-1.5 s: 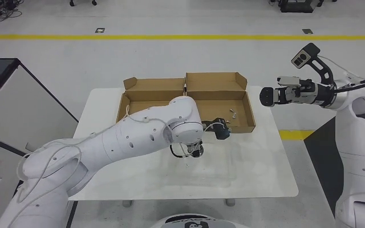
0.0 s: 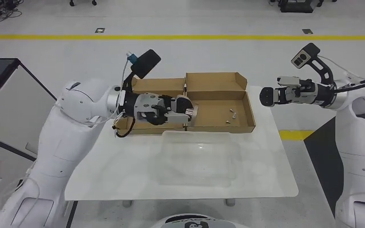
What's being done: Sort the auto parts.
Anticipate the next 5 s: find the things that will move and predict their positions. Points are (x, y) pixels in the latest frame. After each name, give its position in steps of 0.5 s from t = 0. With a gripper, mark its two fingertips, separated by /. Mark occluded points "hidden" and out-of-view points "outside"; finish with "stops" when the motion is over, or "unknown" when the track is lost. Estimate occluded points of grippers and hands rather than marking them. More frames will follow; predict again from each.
round metal flange: (193, 113) (162, 97) (130, 80) (117, 69) (156, 76) (134, 74) (153, 79) (136, 78) (93, 71) (114, 68) (157, 63)
robot's left gripper: (193, 113)/(192, 116) (180, 86)/(176, 89) (134, 69)/(125, 71) (123, 68)/(114, 70) (164, 76)/(158, 78) (106, 68)/(95, 70) (182, 84)/(178, 87) (111, 71)/(102, 73) (100, 71)/(90, 72) (130, 70)/(122, 71) (163, 51)/(160, 51)

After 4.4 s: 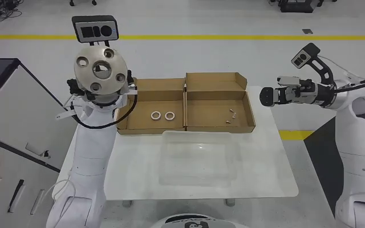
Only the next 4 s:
round metal flange: (101, 70) (154, 62) (164, 69) (160, 83) (150, 88) (140, 100) (139, 109) (139, 115) (139, 116)
robot's left gripper: (109, 70)/(100, 72) (159, 55)/(154, 55) (164, 73)/(164, 72) (158, 81)/(160, 81) (146, 88)/(148, 88) (138, 99)/(140, 100) (136, 109)/(138, 110) (137, 114)/(139, 115) (130, 109)/(149, 113)

